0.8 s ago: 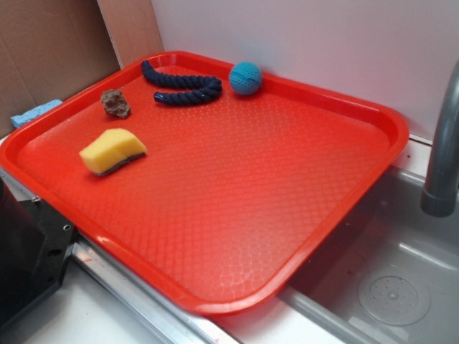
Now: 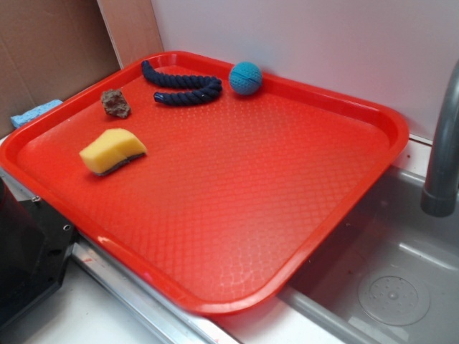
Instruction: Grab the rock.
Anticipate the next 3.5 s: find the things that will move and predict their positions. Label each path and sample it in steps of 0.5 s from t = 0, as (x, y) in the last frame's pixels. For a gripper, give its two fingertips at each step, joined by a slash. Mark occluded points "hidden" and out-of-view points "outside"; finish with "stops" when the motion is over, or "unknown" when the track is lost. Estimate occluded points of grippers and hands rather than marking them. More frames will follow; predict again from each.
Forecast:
brown rock: (115, 104) (115, 104) (115, 104) (115, 104) (117, 104) (116, 96) (108, 70) hidden
robot's right gripper: outside (12, 30)/(74, 11) (47, 74)/(99, 53) (83, 106)/(127, 85) (97, 114)/(134, 98) (103, 115)/(131, 101) (104, 69)/(139, 67) (101, 14)/(135, 13)

